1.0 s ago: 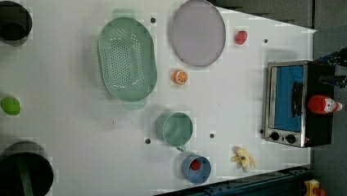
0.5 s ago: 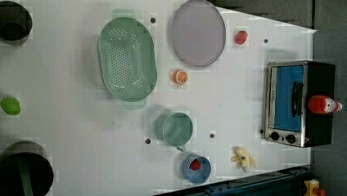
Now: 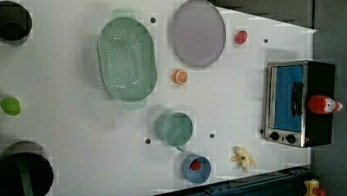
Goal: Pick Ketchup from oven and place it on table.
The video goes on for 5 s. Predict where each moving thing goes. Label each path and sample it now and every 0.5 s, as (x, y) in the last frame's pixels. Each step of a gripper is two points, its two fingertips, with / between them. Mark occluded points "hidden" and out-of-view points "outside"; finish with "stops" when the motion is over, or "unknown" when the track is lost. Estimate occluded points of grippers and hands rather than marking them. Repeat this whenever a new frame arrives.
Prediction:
red ketchup bottle: (324, 104) (324, 104) (324, 104) (324, 105) (319, 92) (307, 62) (262, 80) (248, 91) (240, 98) (236, 103) (236, 103)
black robot gripper: outside (343, 95)/(345, 115) (329, 91)/(327, 114) (322, 93)/(321, 114) (315, 81)/(318, 102) (297, 50)/(305, 73) (253, 69)/(264, 89) (240, 82)/(249, 99) (242, 84)/(251, 101) (251, 80)/(262, 100) outside

